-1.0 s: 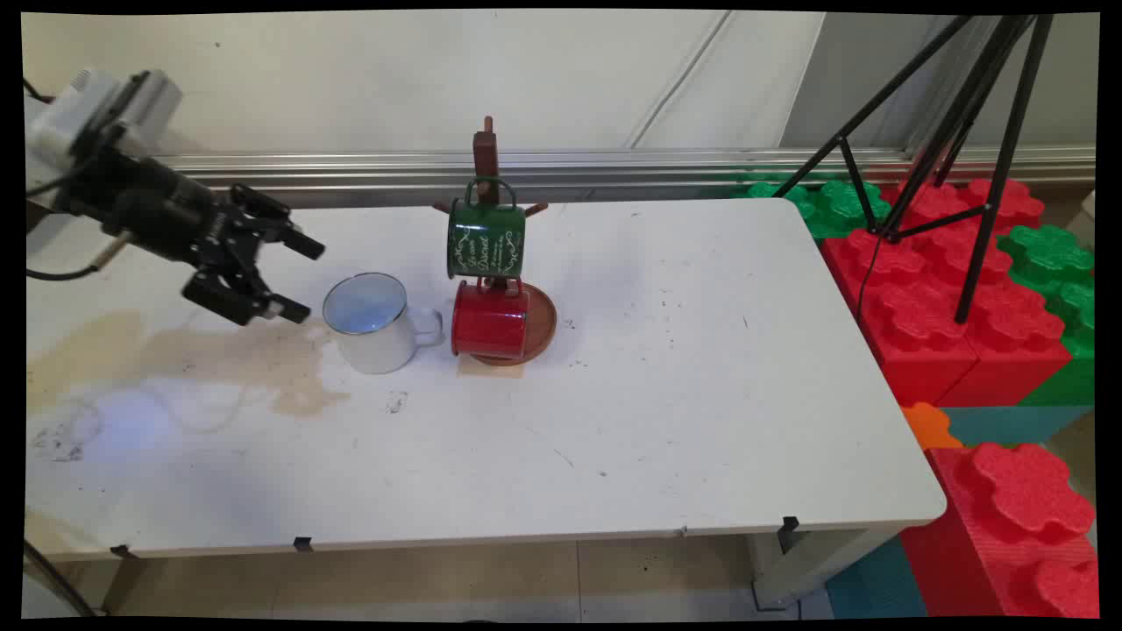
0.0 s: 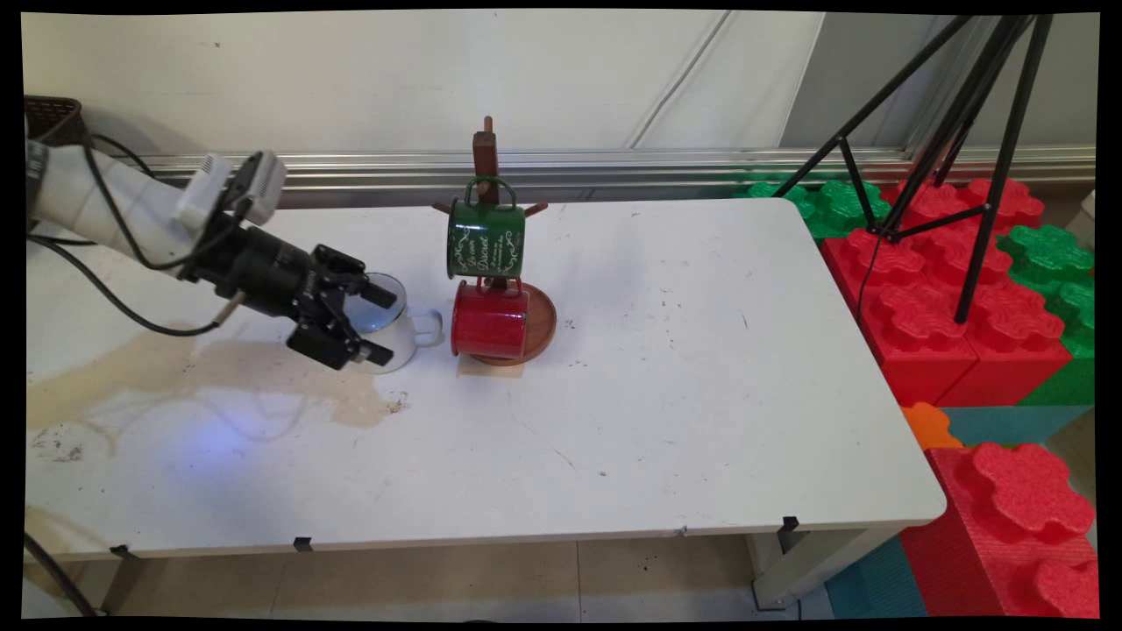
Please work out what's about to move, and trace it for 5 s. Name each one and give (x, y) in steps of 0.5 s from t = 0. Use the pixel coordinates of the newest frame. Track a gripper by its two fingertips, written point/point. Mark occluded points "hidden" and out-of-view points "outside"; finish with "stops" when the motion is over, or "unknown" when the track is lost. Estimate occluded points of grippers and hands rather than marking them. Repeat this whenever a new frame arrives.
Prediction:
red mug: (491, 319) (491, 319) (491, 319) (491, 319) (491, 319) (491, 319) (491, 319) (490, 315) (484, 314) (481, 316) (468, 330)
black robot gripper: (389, 358)/(394, 300) (416, 362)/(414, 308) (438, 362)/(432, 313) (455, 357)/(447, 310) (468, 352)/(458, 308) (476, 346)/(465, 306) (484, 340)/(472, 305) (485, 332)/(480, 319) (480, 335)/(476, 321) (474, 337)/(472, 323) (458, 352)/(456, 335)

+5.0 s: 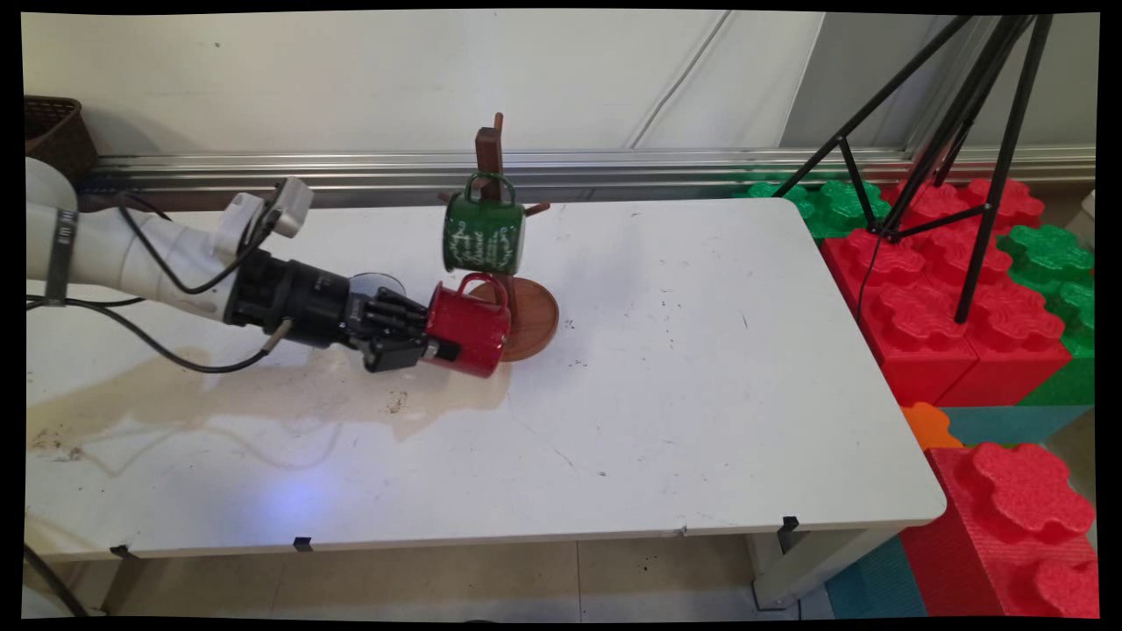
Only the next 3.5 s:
red mug: (468, 330) (430, 340) (387, 342) (338, 349) (288, 358) (252, 365) (239, 369) (240, 373)
black robot gripper: (458, 352)/(456, 335) (418, 365)/(420, 345) (372, 368)/(375, 347) (319, 377)/(324, 354) (267, 387)/(275, 362) (227, 397)/(238, 371) (213, 401)/(225, 375) (216, 405)/(226, 379)

